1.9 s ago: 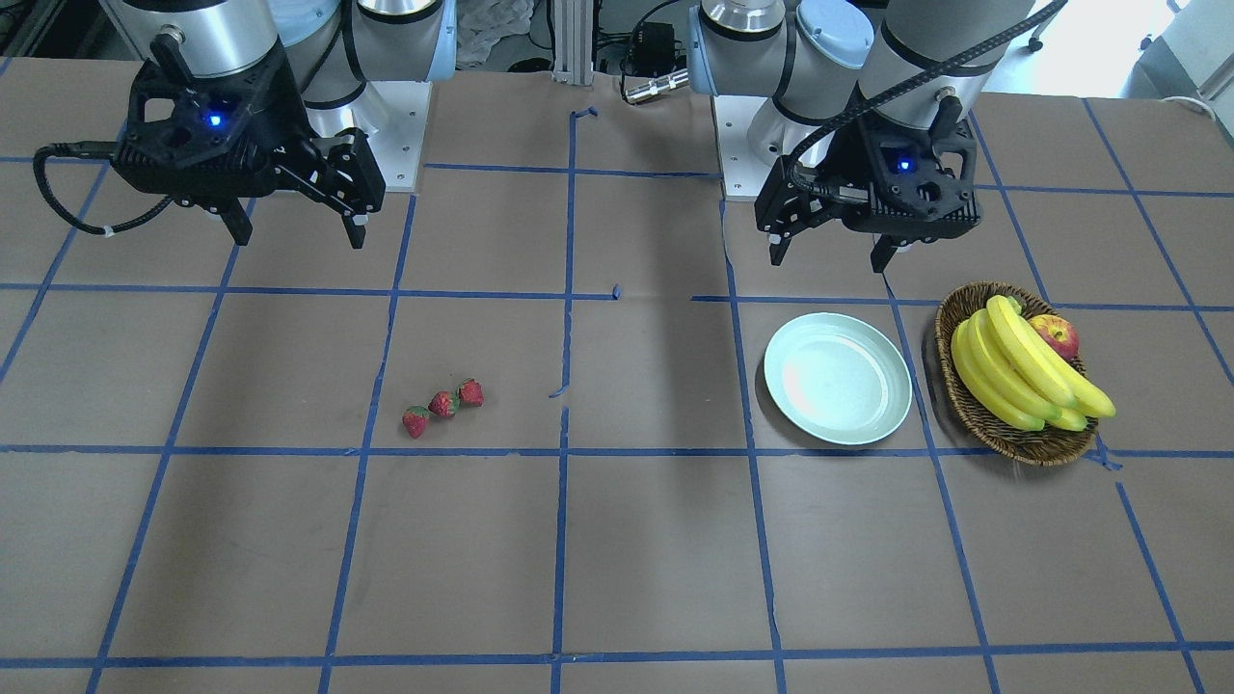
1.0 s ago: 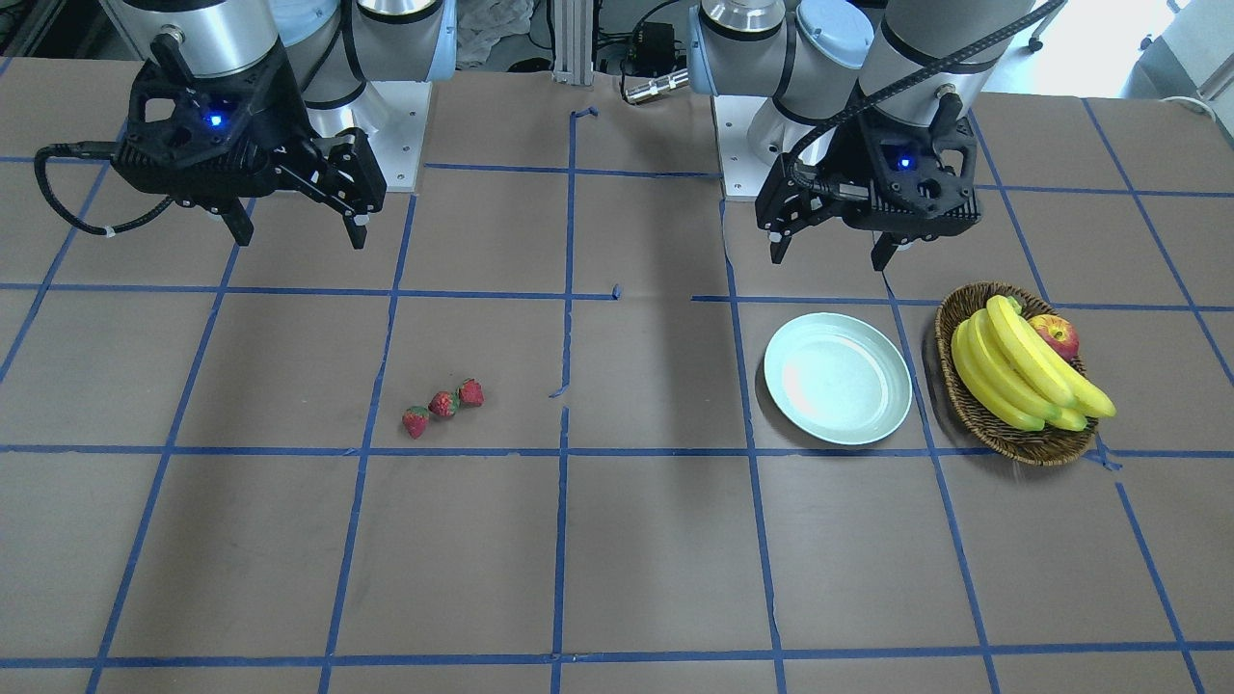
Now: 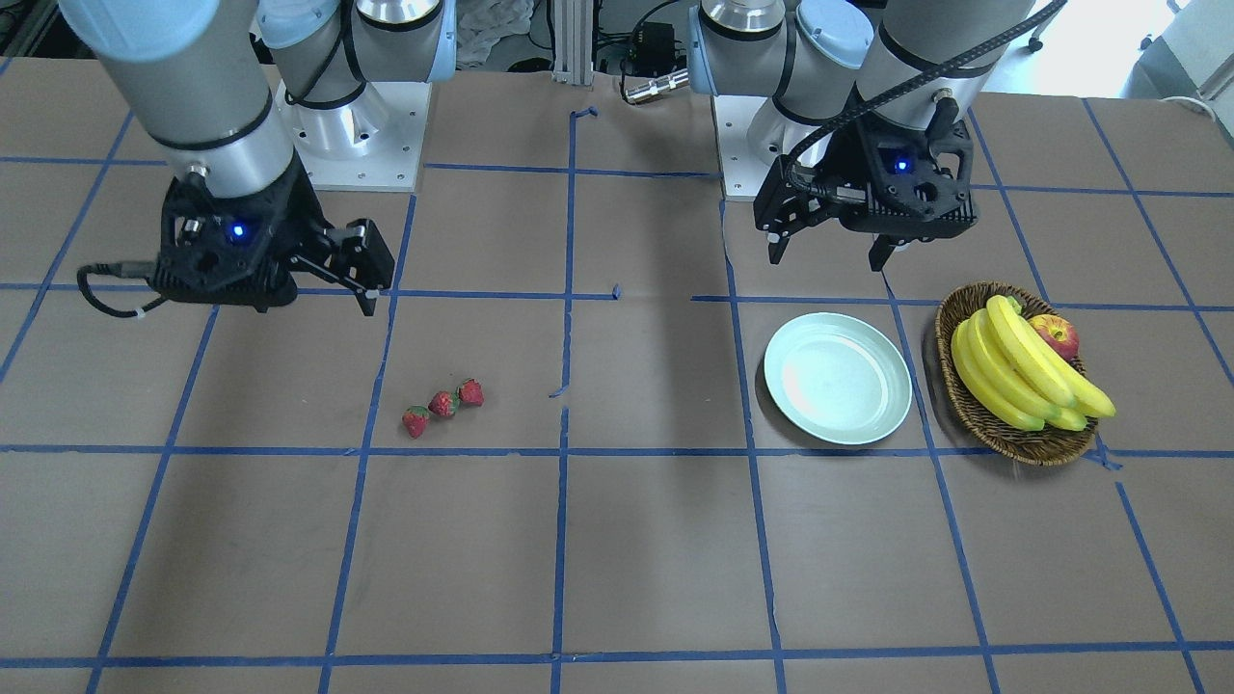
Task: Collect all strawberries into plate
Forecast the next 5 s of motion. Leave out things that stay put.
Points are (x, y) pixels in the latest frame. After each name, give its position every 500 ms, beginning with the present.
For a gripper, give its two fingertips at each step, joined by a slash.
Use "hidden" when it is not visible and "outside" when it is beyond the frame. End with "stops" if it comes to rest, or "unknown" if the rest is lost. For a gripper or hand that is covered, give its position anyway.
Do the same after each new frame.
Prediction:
red strawberry: (415, 420) hidden hidden hidden hidden hidden (474, 418) hidden (625, 362) stops
robot's right gripper: (368, 313)/(265, 304) (391, 396)/(314, 374) (402, 423)/(354, 378) (415, 431)/(372, 387) (414, 426)/(382, 392) (409, 440)/(392, 424) (556, 387)/(534, 378) (620, 352)/(599, 346) (617, 350)/(562, 335) (472, 381)/(408, 350) (444, 403)/(404, 353)

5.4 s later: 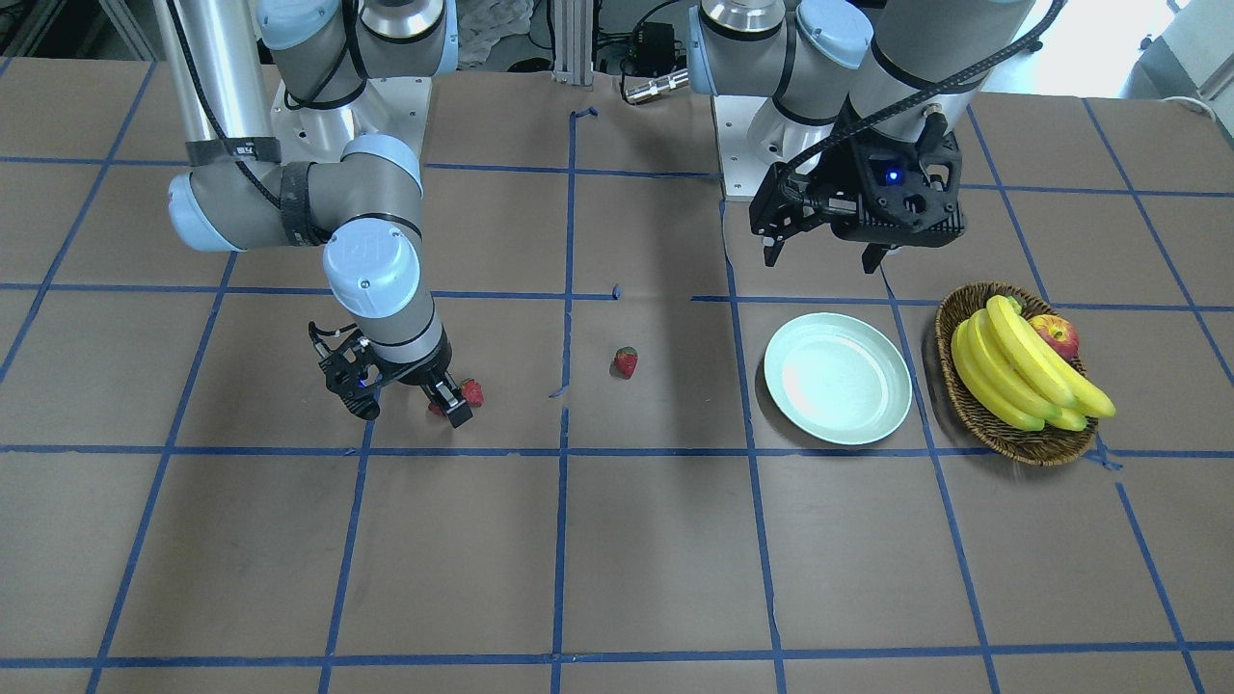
red strawberry: (443, 405) (450, 408) (476, 409) (536, 404) (588, 399) stops
red strawberry: (470, 393) hidden hidden hidden (470, 393) (470, 393) (470, 393) (466, 393) (517, 389) (598, 388) (654, 397)
robot's right gripper: (440, 408)/(407, 360) (429, 412)/(415, 393) (512, 397)/(492, 381) (579, 395)/(559, 384) (590, 395)/(541, 369) (494, 390)/(437, 352) (465, 387)/(415, 348) (462, 387)/(435, 367) (501, 405)/(479, 389) (624, 393)/(599, 381) (665, 397)/(635, 385)

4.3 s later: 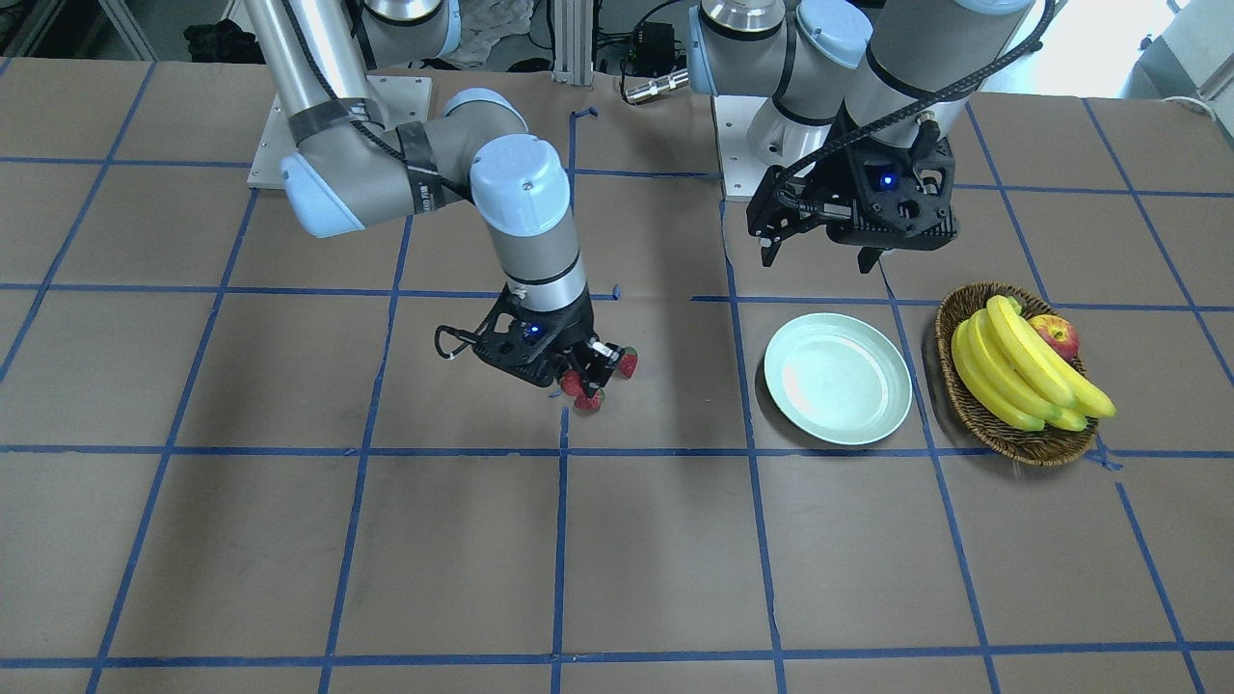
red strawberry: (573, 384) (630, 393) (667, 401) (667, 405) (667, 405) (667, 405) (667, 405) (667, 405) (667, 405) hidden hidden
robot's left gripper: (857, 290)/(773, 282) (858, 289)/(774, 280) (859, 288)/(775, 279) (860, 288)/(776, 279) (858, 289)/(774, 280) (854, 293)/(771, 285) (801, 329)/(726, 322) (754, 361)/(685, 355) (699, 395)/(641, 394) (677, 399)/(628, 399) (677, 403)/(655, 404)
robot's right gripper: (577, 393)/(553, 380) (659, 396)/(635, 386) (664, 389)/(616, 372) (537, 343)/(460, 326) (403, 274)/(307, 256) (358, 233)/(255, 208) (363, 229)/(259, 210) (372, 229)/(269, 212) stops

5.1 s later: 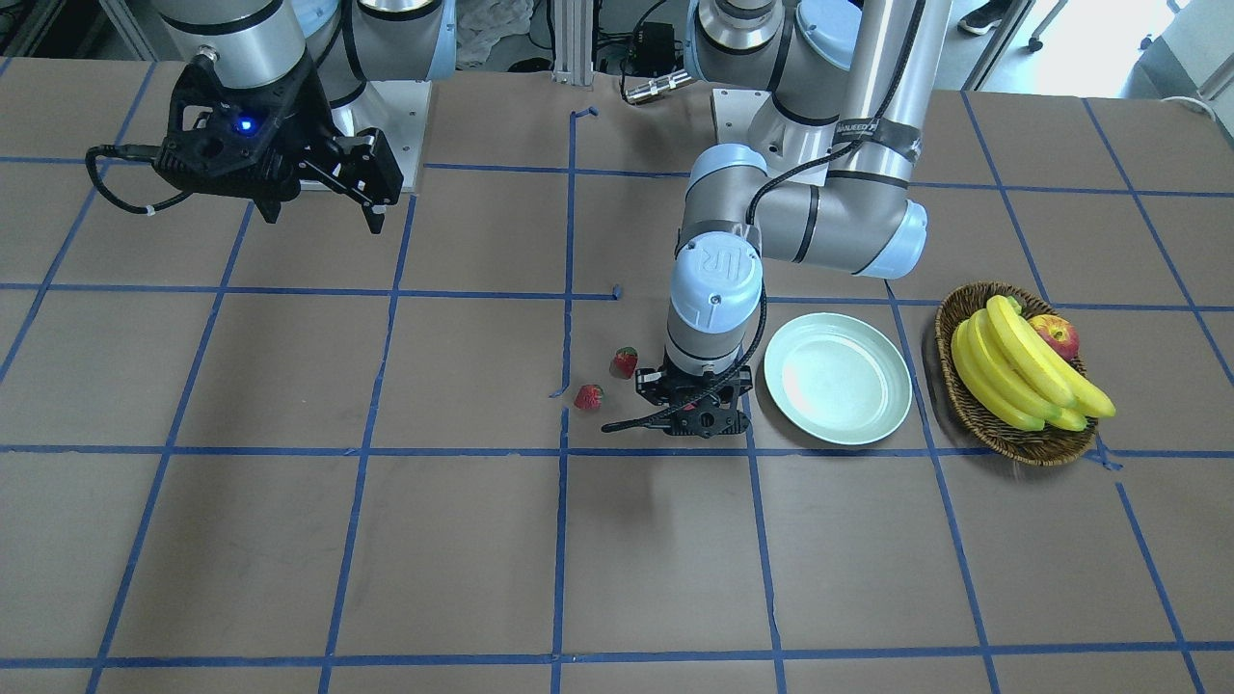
red strawberry: (625, 362) (625, 362) (625, 362) (625, 362) (625, 362) (625, 362) hidden hidden hidden hidden (804, 370)
robot's left gripper: (686, 404)/(663, 404) (776, 376)/(754, 376) (813, 352)/(781, 350) (746, 352)/(683, 354) (653, 352)/(597, 355) (630, 359)/(598, 361) (668, 372)/(646, 374) (796, 367)/(774, 367) (804, 352)/(756, 353) (696, 373)/(638, 390) (614, 381)/(564, 398)

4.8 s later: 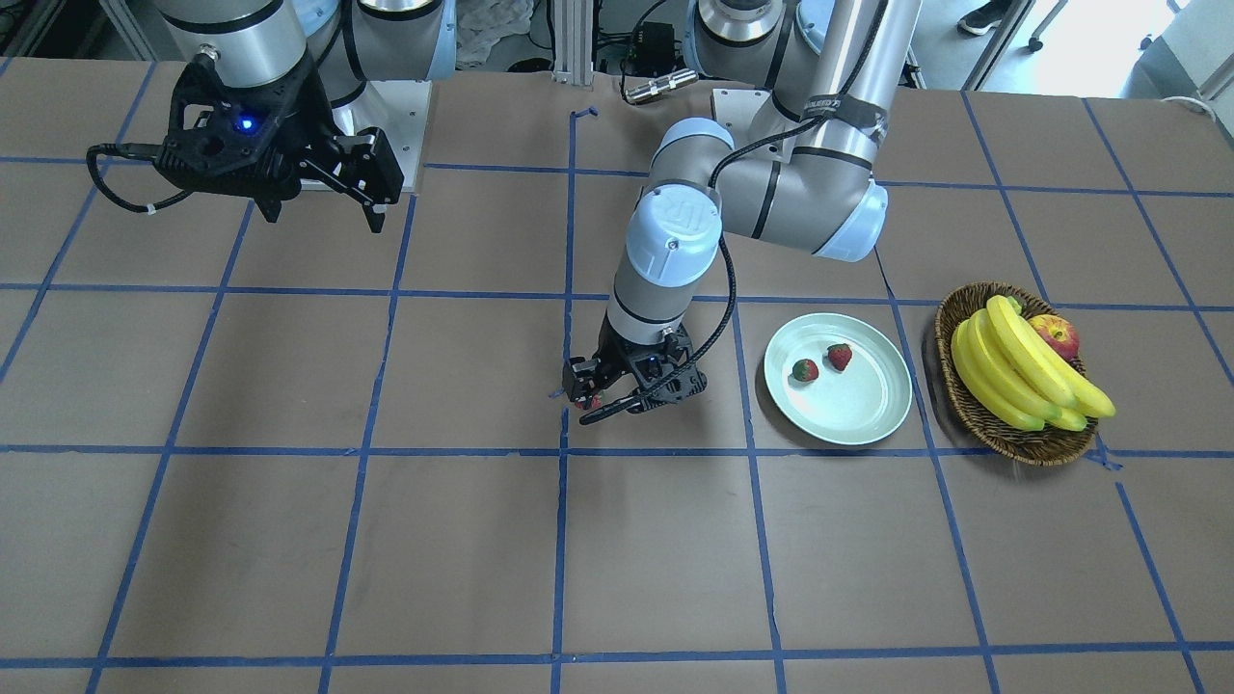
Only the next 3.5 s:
red strawberry: (588, 399) hidden hidden hidden hidden (843, 372) (836, 377) (830, 383)
robot's left gripper: (629, 381)/(576, 399) (601, 385)/(556, 400) (591, 390)/(566, 397) (696, 399)/(671, 405) (822, 376)/(796, 379) (855, 364)/(806, 370) (846, 322)/(769, 318) (844, 284)/(759, 270)

